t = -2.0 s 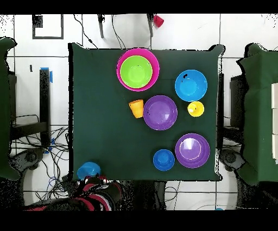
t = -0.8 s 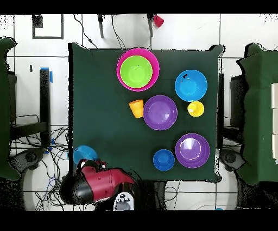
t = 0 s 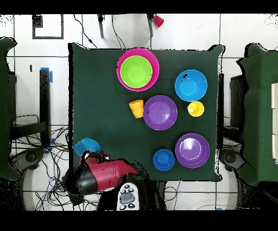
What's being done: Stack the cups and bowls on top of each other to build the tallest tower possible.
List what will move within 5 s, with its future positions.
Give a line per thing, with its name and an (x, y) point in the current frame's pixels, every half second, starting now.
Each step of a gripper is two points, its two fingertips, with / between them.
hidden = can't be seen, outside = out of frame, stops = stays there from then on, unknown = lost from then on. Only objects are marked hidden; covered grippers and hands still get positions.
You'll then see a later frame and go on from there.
translucent blue bowl: (87, 148) (94, 142) (101, 132) (107, 127) (108, 128) (106, 128) (101, 126) (97, 123) (94, 117) (97, 112) (100, 110)
gripper: (101, 151)/(101, 151) (107, 144)/(107, 144) (114, 135)/(114, 135) (120, 130)/(120, 130) (120, 131)/(120, 131) (117, 131)/(117, 131) (114, 129)/(114, 129) (110, 127)/(110, 127) (106, 121)/(106, 121) (110, 114)/(110, 114) (111, 113)/(111, 113)

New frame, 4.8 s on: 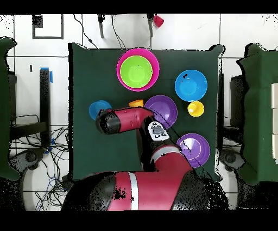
translucent blue bowl: (100, 111) (99, 110) (95, 102) (90, 94) (87, 89) (86, 84) (87, 76) (95, 68) (110, 67) (120, 69) (122, 69)
gripper: (111, 114)/(111, 114) (110, 112)/(110, 112) (107, 105)/(107, 105) (103, 94)/(103, 94) (98, 90)/(98, 90) (100, 85)/(100, 85) (101, 78)/(101, 78) (110, 70)/(110, 70) (124, 69)/(124, 69) (133, 73)/(133, 73) (134, 71)/(134, 71)

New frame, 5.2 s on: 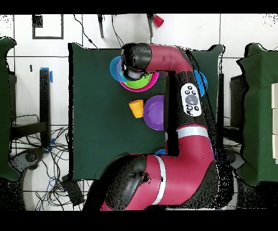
translucent blue bowl: (122, 69) (123, 68) (124, 66) (123, 62) (121, 64) (120, 64) (121, 64) (121, 63) (124, 61) (131, 60) (136, 63)
gripper: (135, 70)/(135, 70) (135, 70)/(135, 70) (136, 67)/(136, 67) (136, 63)/(136, 63) (133, 66)/(133, 66) (133, 66)/(133, 66) (134, 65)/(134, 65) (134, 66)/(134, 66) (136, 63)/(136, 63) (144, 60)/(144, 60) (149, 62)/(149, 62)

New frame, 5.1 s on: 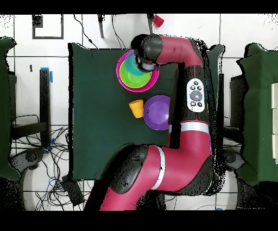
translucent blue bowl: (137, 63) (135, 64) (130, 60) (125, 56) (126, 57) (128, 61) (134, 64) (141, 65) (140, 67) (135, 67) (128, 65)
gripper: (149, 62)/(149, 62) (147, 64)/(147, 64) (144, 59)/(144, 59) (139, 55)/(139, 55) (140, 57)/(140, 57) (142, 61)/(142, 61) (145, 65)/(145, 65) (153, 65)/(153, 65) (152, 68)/(152, 68) (146, 66)/(146, 66) (139, 63)/(139, 63)

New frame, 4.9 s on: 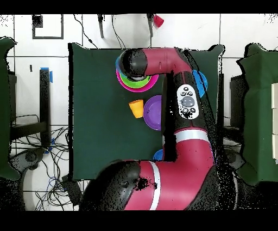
translucent blue bowl: (129, 65) (126, 62) (127, 62) (128, 63) (133, 66) (134, 70) (134, 71) (136, 72) (136, 72) hidden hidden
gripper: (142, 65)/(142, 65) (137, 60)/(137, 60) (138, 59)/(138, 59) (140, 60)/(140, 60) (143, 64)/(143, 64) (147, 69)/(147, 69) (145, 70)/(145, 70) (143, 69)/(145, 69) (140, 69)/(148, 69) (141, 65)/(149, 65) (140, 64)/(150, 64)

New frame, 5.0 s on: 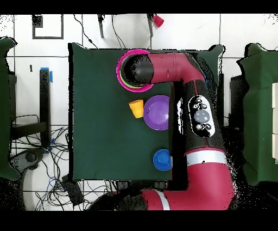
orange cup: (137, 109) (137, 109) (137, 109) hidden hidden hidden hidden hidden (135, 117) (136, 117) (139, 116)
gripper: (140, 64)/(150, 64) (138, 63)/(148, 63) (135, 84)/(144, 84) (131, 96)/(140, 96) (128, 107)/(136, 107) (127, 111)/(135, 111) (127, 112)/(135, 112) (126, 112)/(134, 112) (128, 118)/(137, 116) (135, 122)/(142, 120) (139, 119)/(147, 117)

